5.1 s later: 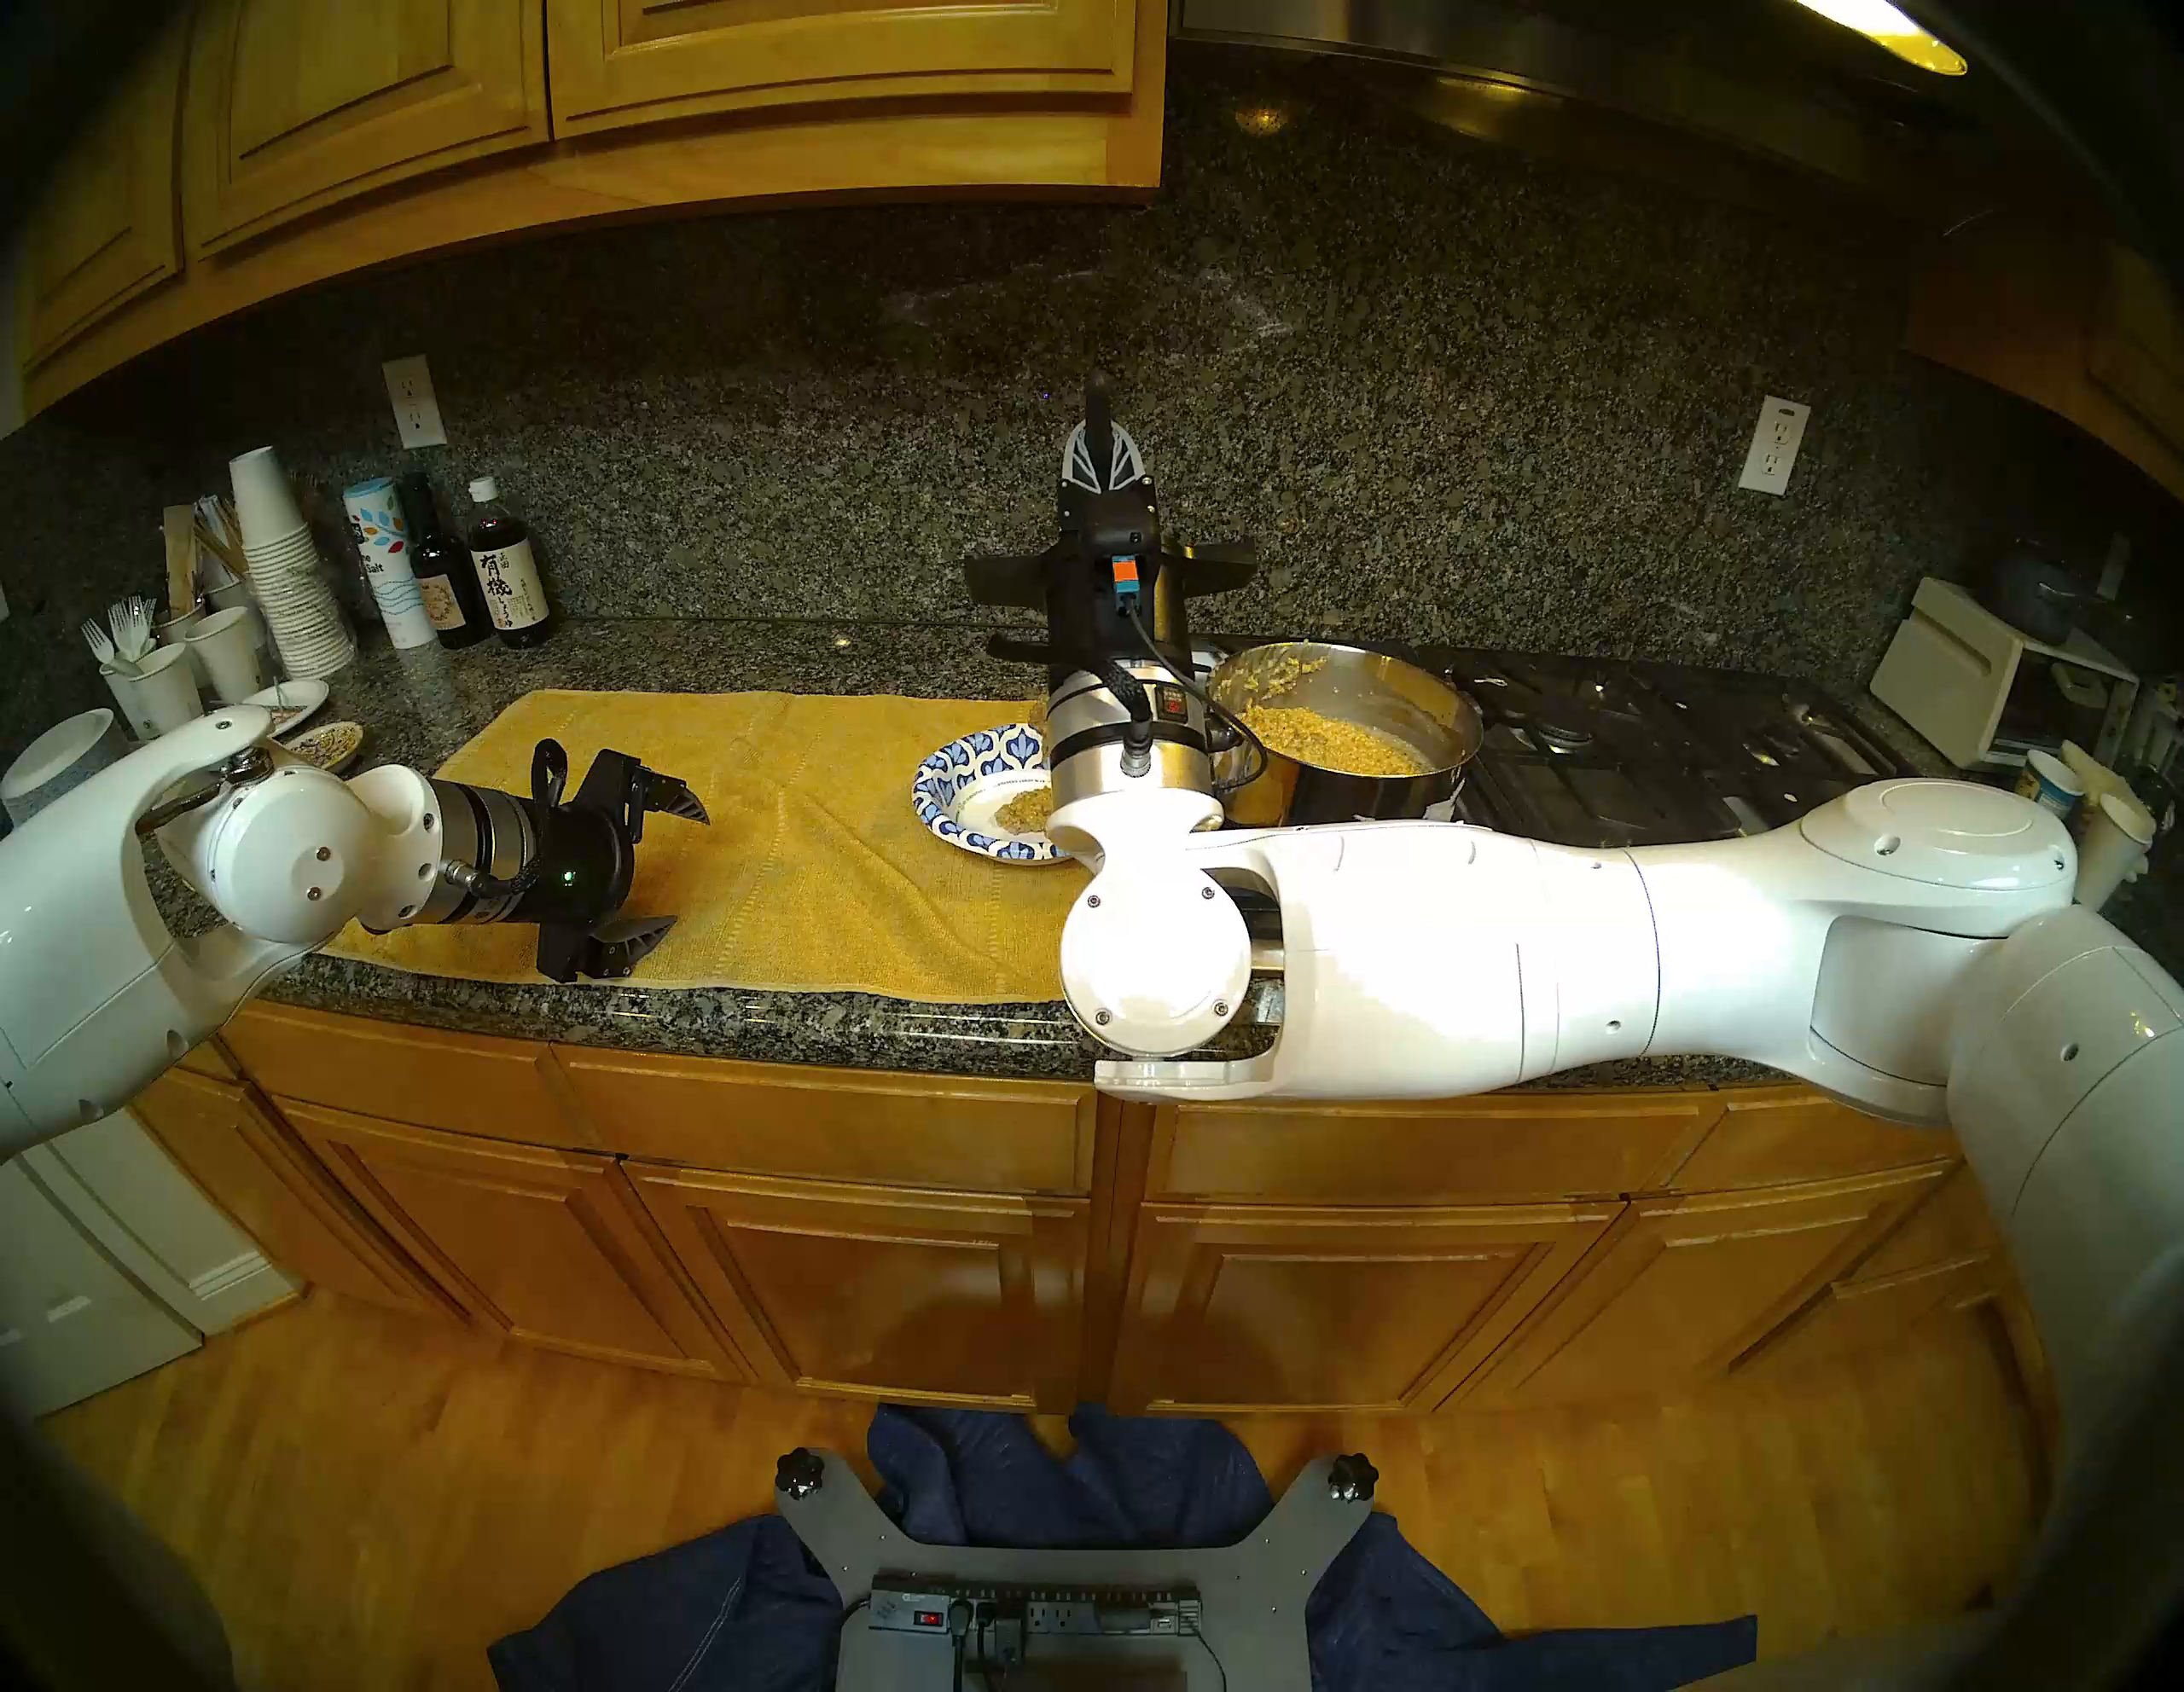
metal serving spoon with black handle: [1089, 590] [1082, 604] [1075, 634] [1092, 597] [1061, 655] [1068, 631] [1064, 630] [1060, 629] [1048, 641] [1022, 684] [1031, 652]
robot's right gripper: [1102, 478]/[1096, 479] [1095, 483]/[1091, 484] [1077, 533]/[1072, 534] [1109, 480]/[1104, 480] [1051, 566]/[1046, 567] [1066, 519]/[1061, 520] [1045, 560]/[1040, 562] [1036, 582]/[1032, 584] [1017, 535]/[1012, 537] [980, 629]/[976, 631] [1004, 536]/[1000, 538]

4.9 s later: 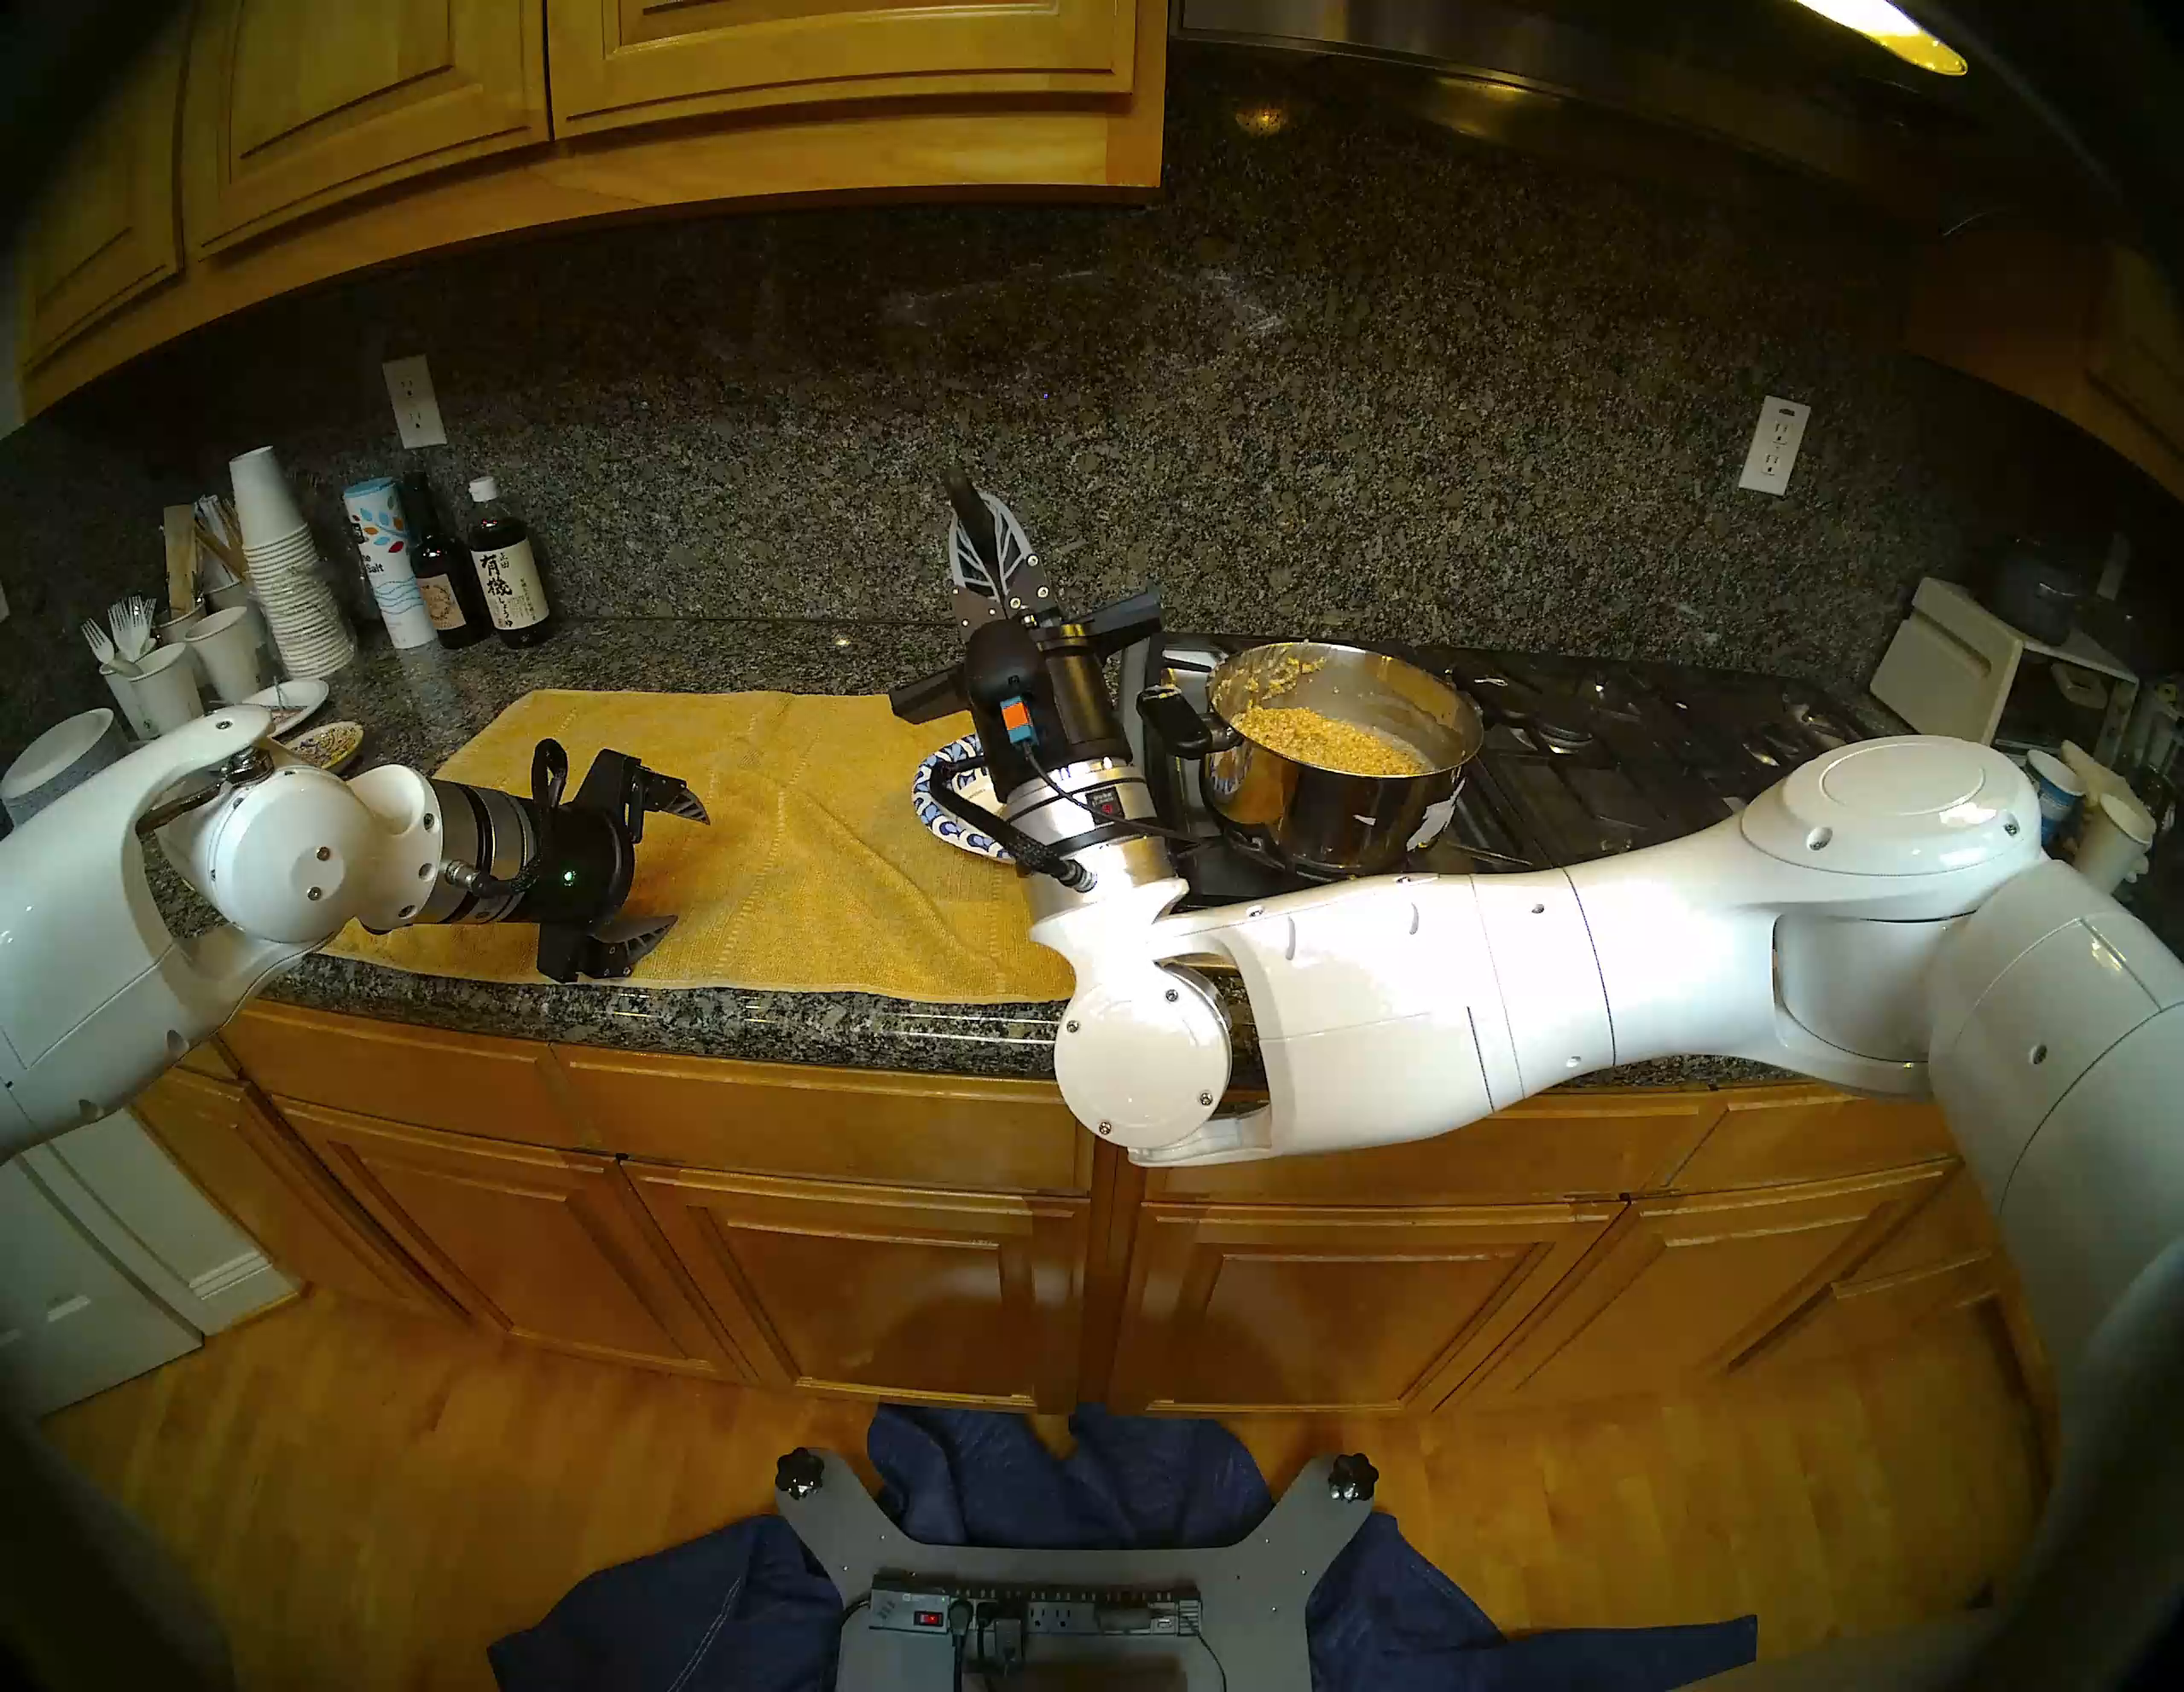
metal serving spoon with black handle: [1031, 652] [1034, 652] [1031, 655] [1049, 624] [1059, 609] [1097, 607] [1187, 572] [1278, 536] [1360, 548] [1436, 591] [1512, 634]
robot's right gripper: [998, 553]/[993, 555] [997, 564]/[993, 566] [1012, 561]/[1007, 562] [1061, 512]/[1056, 513] [1112, 493]/[1108, 492] [1139, 502]/[1135, 500] [1172, 464]/[1168, 462] [1327, 404]/[1323, 401] [1511, 397]/[1507, 395] [1590, 483]/[1586, 481] [1587, 520]/[1583, 519]

